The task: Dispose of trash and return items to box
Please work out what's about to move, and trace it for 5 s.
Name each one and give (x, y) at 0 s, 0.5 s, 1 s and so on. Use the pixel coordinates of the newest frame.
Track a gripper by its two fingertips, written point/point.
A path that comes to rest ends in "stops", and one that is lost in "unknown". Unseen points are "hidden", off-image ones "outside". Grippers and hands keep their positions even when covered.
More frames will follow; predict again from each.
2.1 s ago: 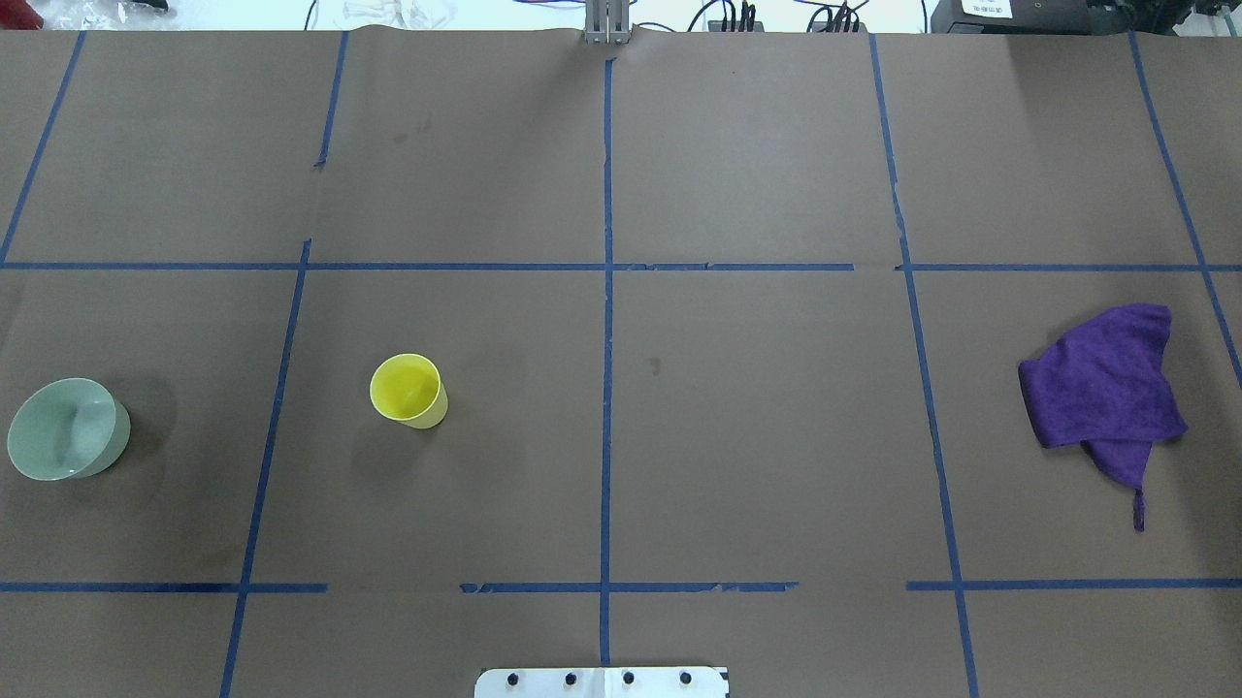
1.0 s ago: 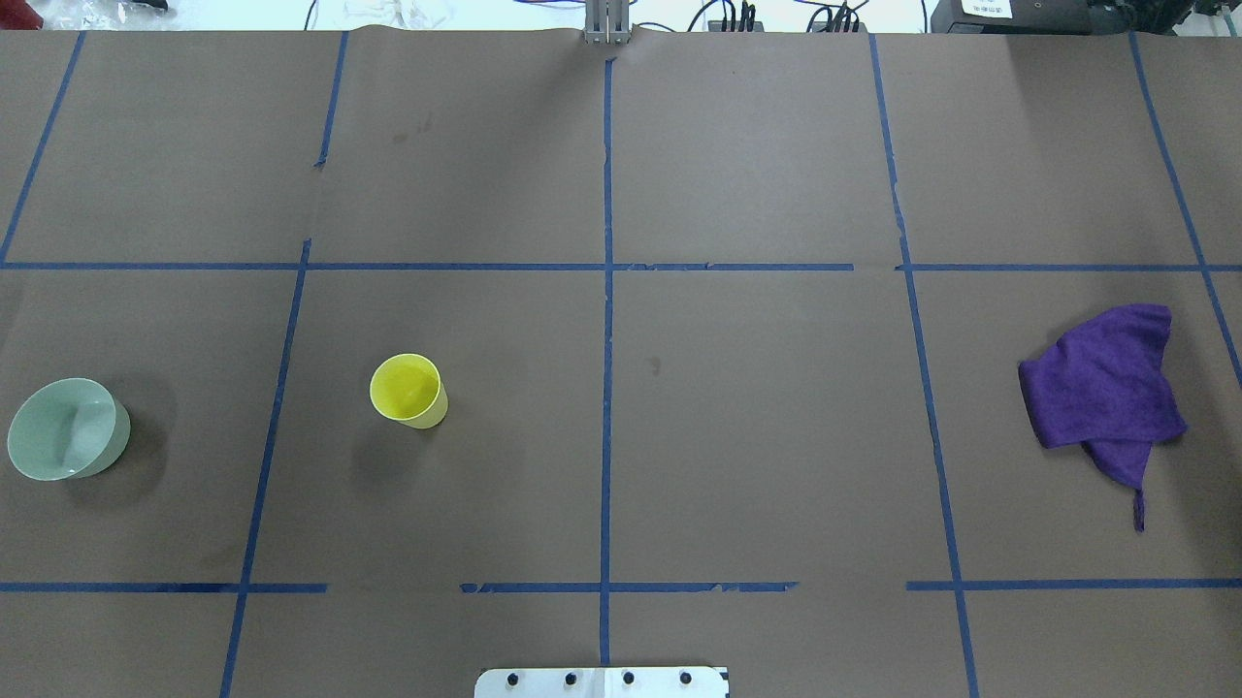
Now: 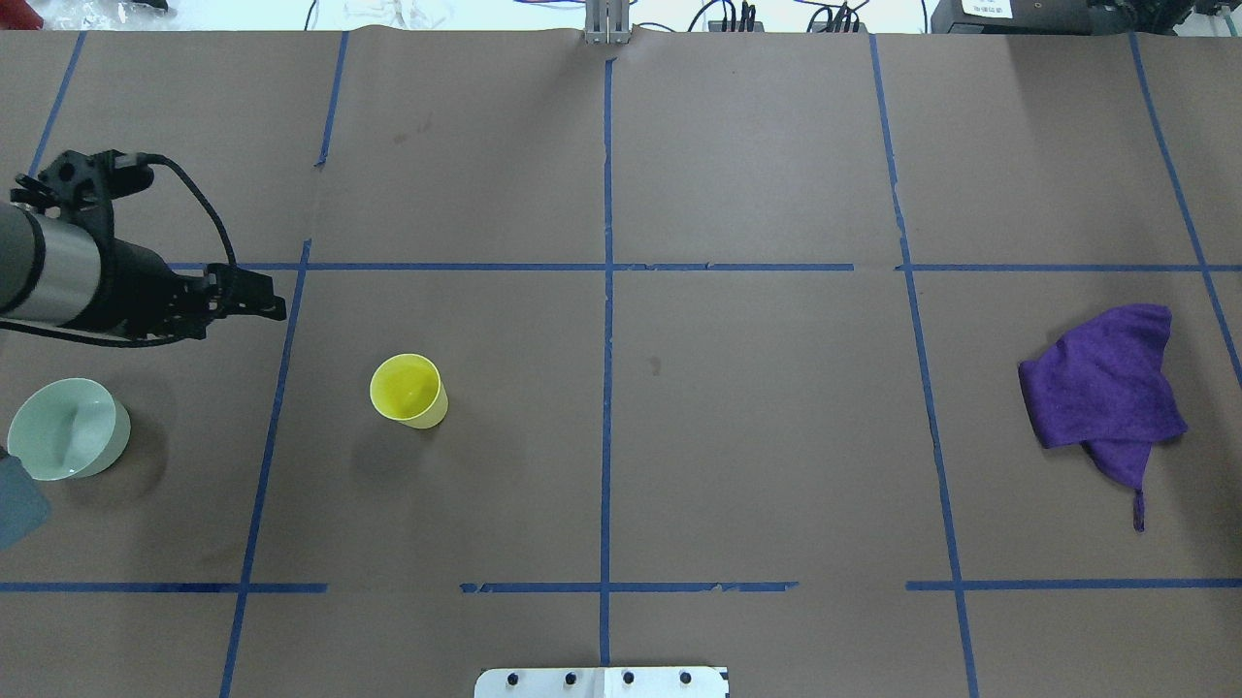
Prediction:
yellow plastic cup: (409, 392) (409, 392) (409, 392) (409, 392) (411, 390) (414, 387) (405, 363) (374, 316) (341, 278) (306, 256) (252, 228)
left gripper: (285, 310)/(206, 328) (374, 350)/(307, 366) (398, 363)/(340, 377) (413, 371)/(358, 386) (408, 371)/(375, 384) (403, 369)/(385, 378) (390, 343)/(377, 350) (358, 293)/(344, 302) (321, 253)/(308, 263) (286, 227)/(270, 236) (231, 198)/(215, 207)
right gripper: outside outside outside outside outside (1219, 271)/(1240, 275) (1154, 297)/(1212, 302) (1090, 319)/(1164, 323) (1064, 333)/(1134, 337) (1053, 350)/(1116, 352) (1062, 358)/(1091, 360)

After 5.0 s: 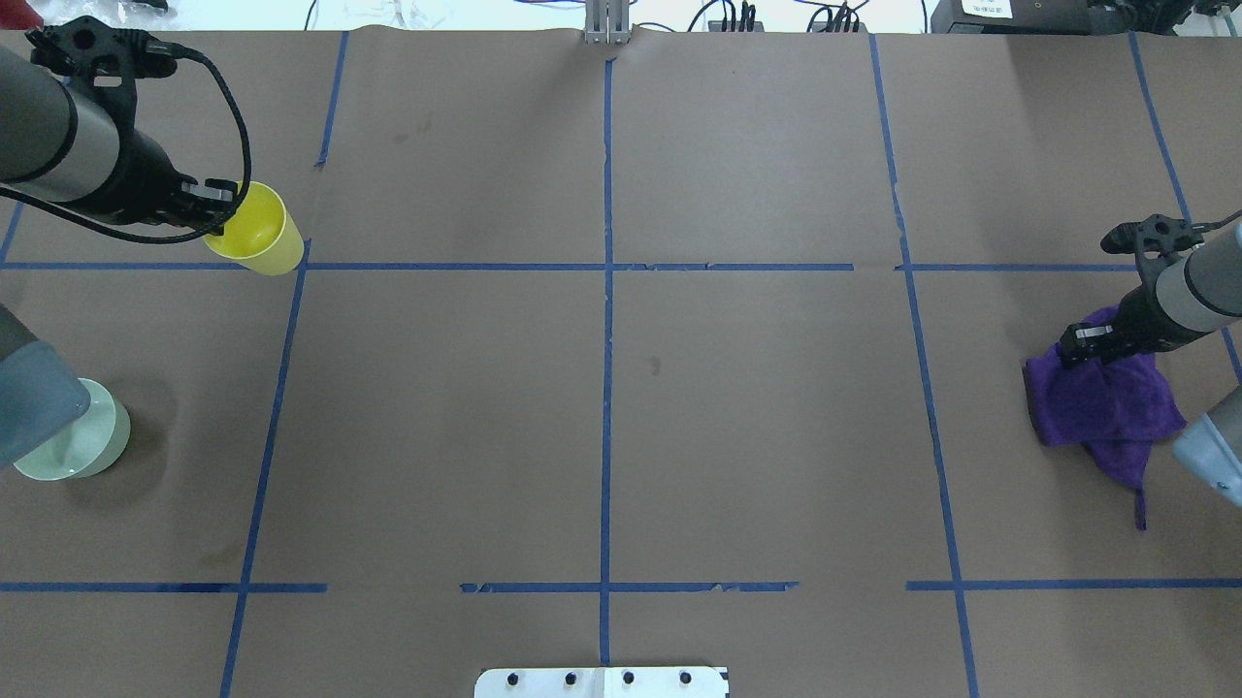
yellow plastic cup: (254, 229) (141, 202) (28, 175) hidden hidden hidden hidden hidden hidden hidden hidden
purple cloth: (1106, 396) (1103, 369) (1101, 343) (1130, 317) (1216, 276) (1238, 248) hidden hidden hidden hidden hidden
right gripper: (1062, 359)/(1091, 361) (1087, 330)/(1107, 333) (1112, 301)/(1124, 305) (1158, 278)/(1168, 284) outside outside outside outside outside outside outside

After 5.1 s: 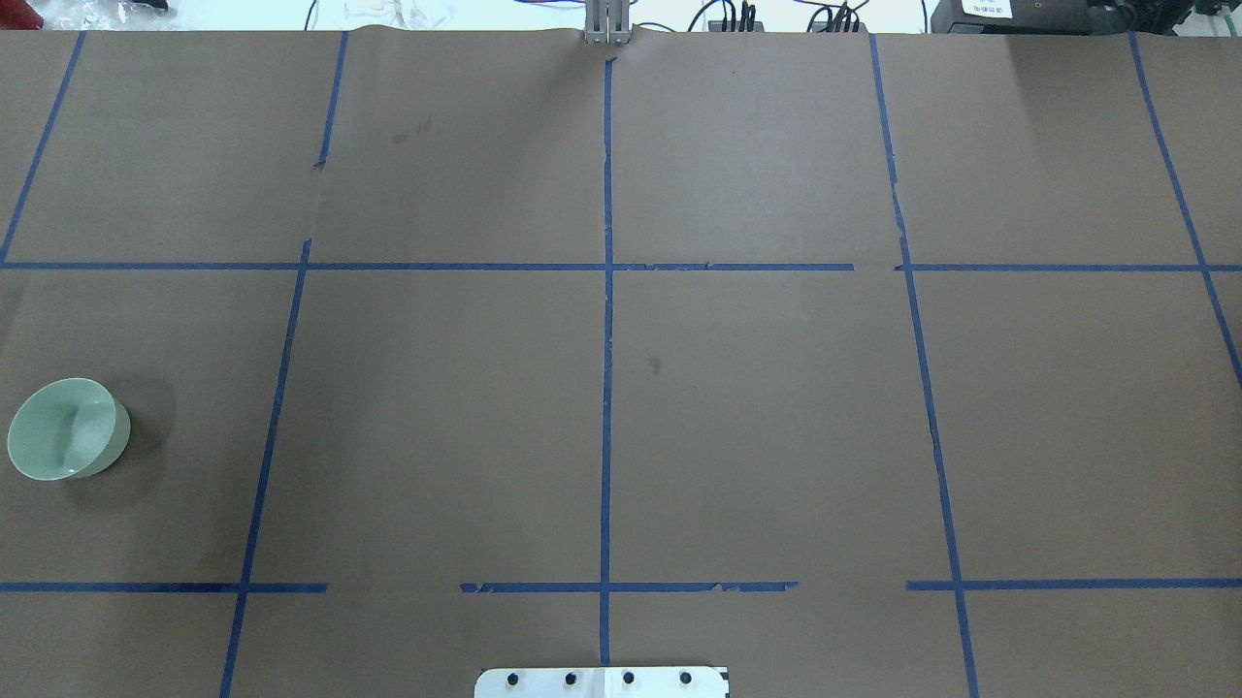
pale green bowl: (68, 429) (68, 429) (68, 429) (68, 429) (70, 429) (87, 424) (24, 386) (0, 351) hidden hidden hidden
left gripper: outside (8, 359)/(0, 372) (27, 388)/(0, 401) (49, 421)/(0, 433) (39, 423)/(15, 429) (50, 421)/(31, 425) outside outside outside outside outside

